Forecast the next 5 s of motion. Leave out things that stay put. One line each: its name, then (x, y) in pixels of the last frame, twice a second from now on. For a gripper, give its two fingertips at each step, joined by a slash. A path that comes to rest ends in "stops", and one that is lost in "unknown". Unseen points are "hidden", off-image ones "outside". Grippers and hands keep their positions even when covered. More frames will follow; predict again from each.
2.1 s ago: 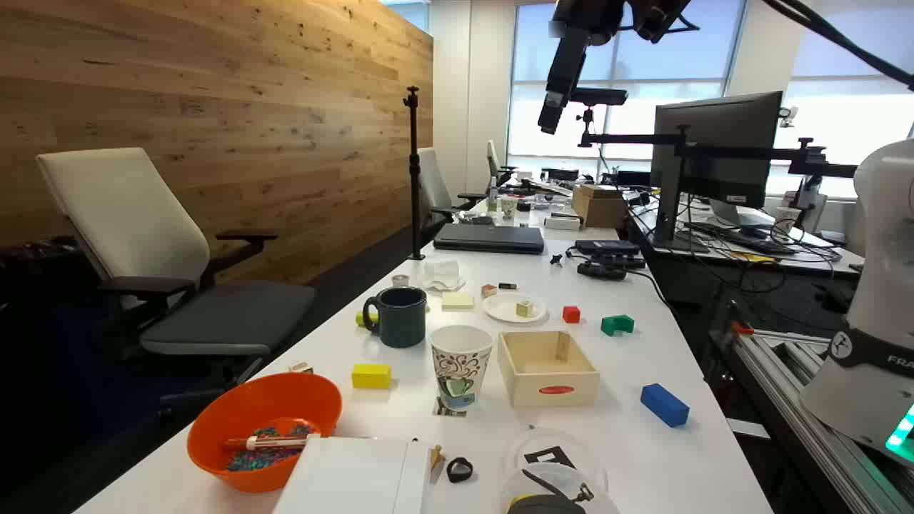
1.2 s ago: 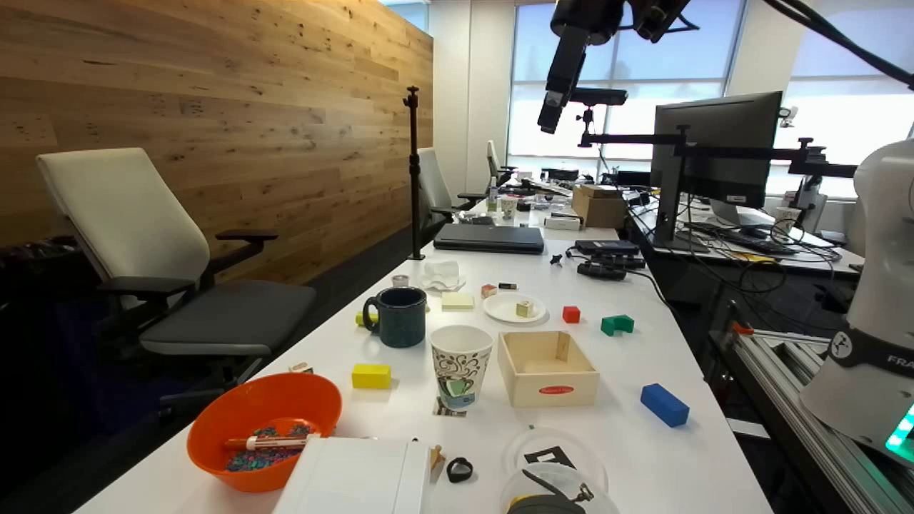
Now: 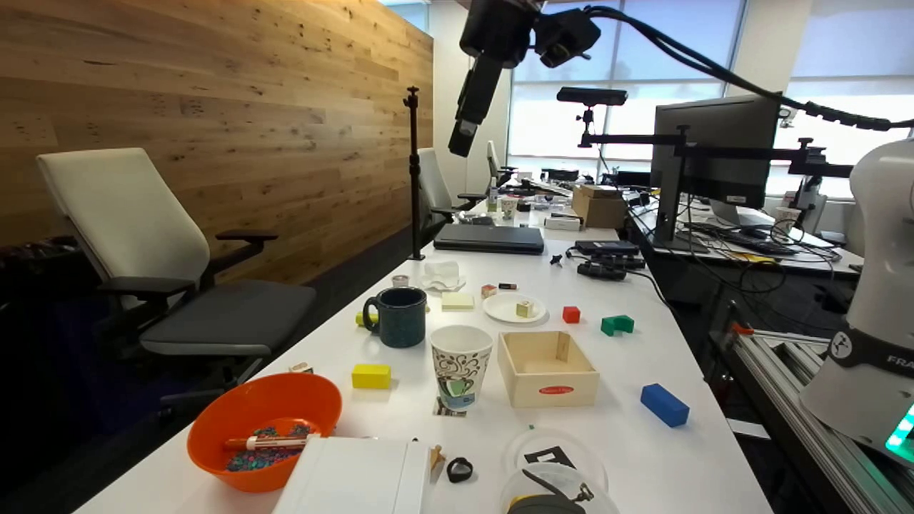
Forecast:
gripper: (454, 151)/(456, 155) (396, 163)/(403, 172) (352, 200)/(359, 214) (355, 199)/(353, 212) (353, 227)/(346, 248) (318, 266)/(309, 302) (284, 290)/(266, 331) (284, 309)/(266, 352) (275, 327)/(255, 371) (298, 353)/(282, 399) (299, 388)/(284, 440)

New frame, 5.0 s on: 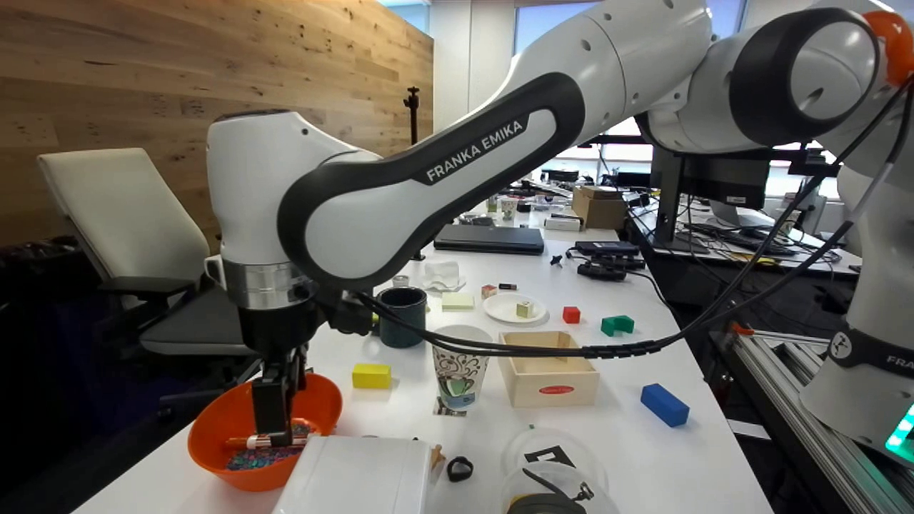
white marker with red cap: (267, 443) (267, 443) (267, 443) (267, 443) (265, 443) (256, 434) (245, 398) (249, 348) (268, 315) (299, 308) (331, 303)
gripper: (299, 388)/(284, 440) (291, 396)/(272, 447) (297, 409)/(277, 458) (292, 420)/(274, 461) (284, 439)/(278, 454) (273, 432)/(268, 443) (255, 400)/(249, 409) (256, 342)/(249, 351) (275, 313)/(265, 320) (309, 314)/(299, 320) (334, 300)/(324, 304)

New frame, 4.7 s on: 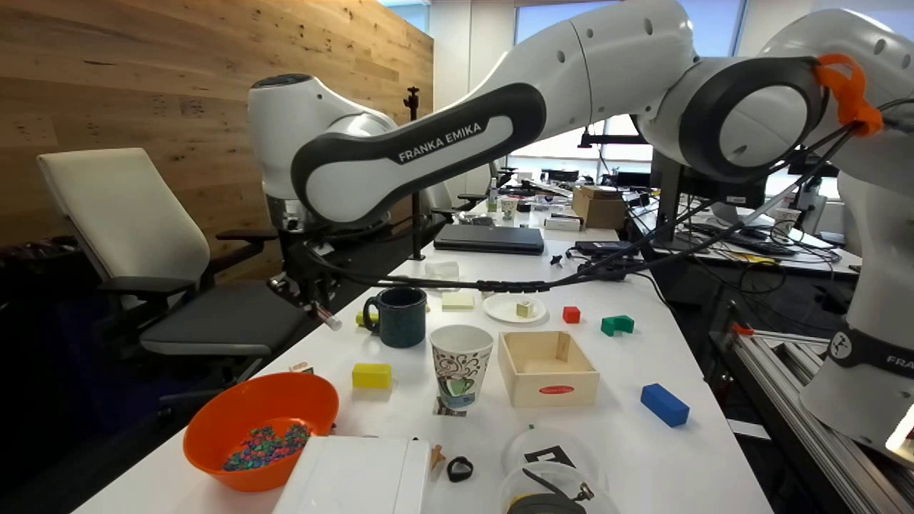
white marker with red cap: (316, 307) (344, 300) (377, 293) (416, 285) (426, 285) (423, 272) hidden hidden hidden hidden hidden
gripper: (325, 310)/(315, 315) (342, 294)/(332, 298) (380, 294)/(369, 298) (426, 280)/(417, 285) (433, 282)/(424, 287) (424, 271)/(415, 275) (417, 248)/(408, 251) (420, 250)/(411, 253) (412, 257)/(403, 259) (398, 253)/(389, 255) (398, 259)/(389, 261)

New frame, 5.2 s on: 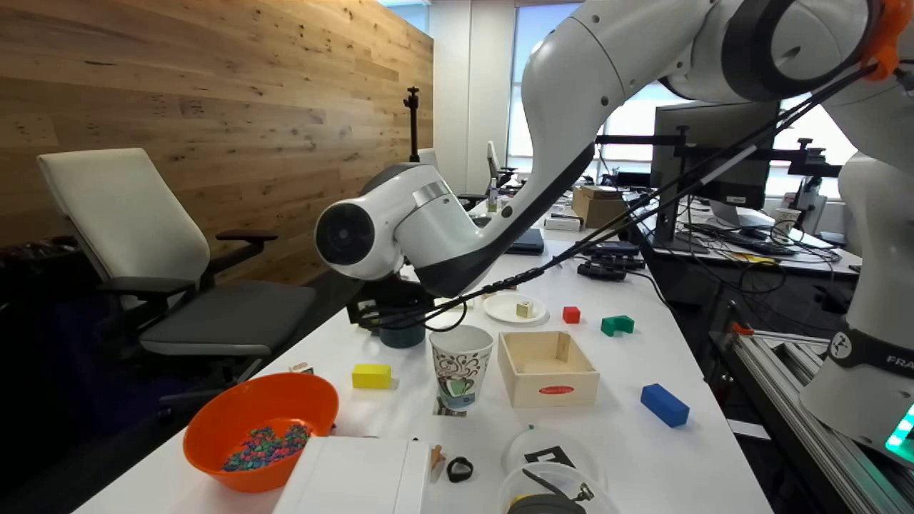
gripper: (397, 262)/(388, 264) (396, 271)/(387, 273) (393, 272)/(383, 274) (392, 273)/(383, 275) (395, 274)/(381, 276) (388, 275)/(388, 275) (395, 265)/(373, 268) (412, 232)/(369, 244) (437, 230)/(397, 253) (430, 239)/(394, 268) (408, 269)/(379, 302)

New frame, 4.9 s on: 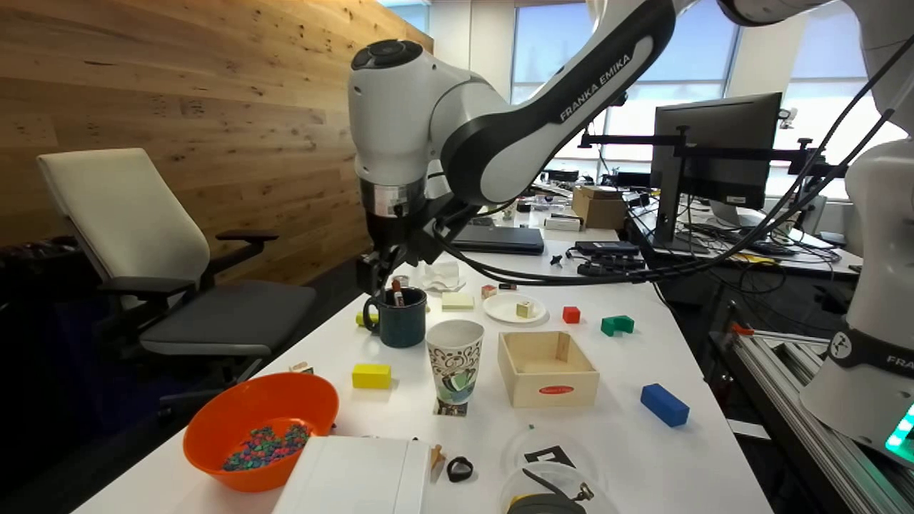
gripper: (410, 264)/(379, 297) (423, 303)/(403, 333) (435, 301)/(422, 329) (435, 299)/(423, 327) (435, 301)/(423, 329) (431, 303)/(418, 332) (403, 316)/(389, 348) (410, 338)/(403, 373) (406, 338)/(399, 373) (404, 314)/(388, 346) (442, 290)/(420, 316)

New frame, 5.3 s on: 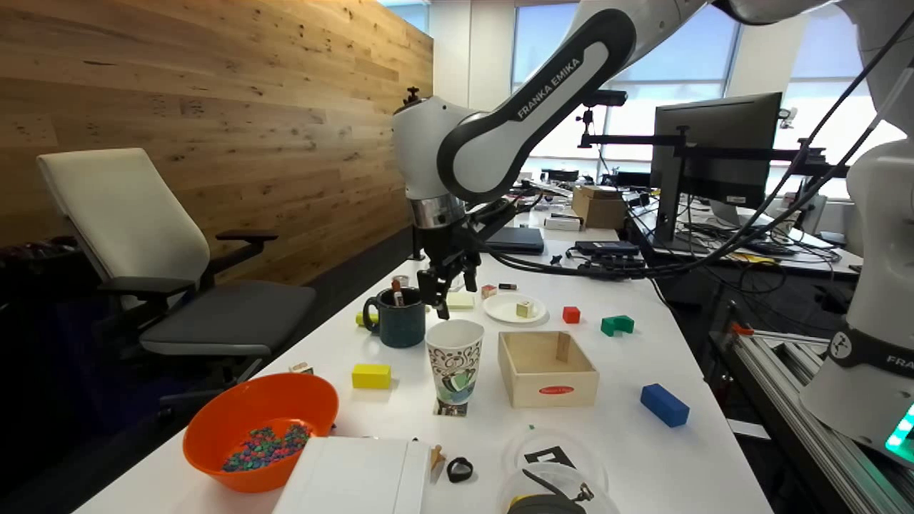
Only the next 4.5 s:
gripper: (471, 291)/(446, 316) (506, 294)/(471, 317) (521, 302)/(477, 319) (516, 304)/(471, 321) (505, 292)/(461, 305) (496, 302)/(450, 309) (478, 316)/(432, 314) (474, 331)/(428, 326) (480, 351)/(433, 347) (477, 363)/(429, 358)

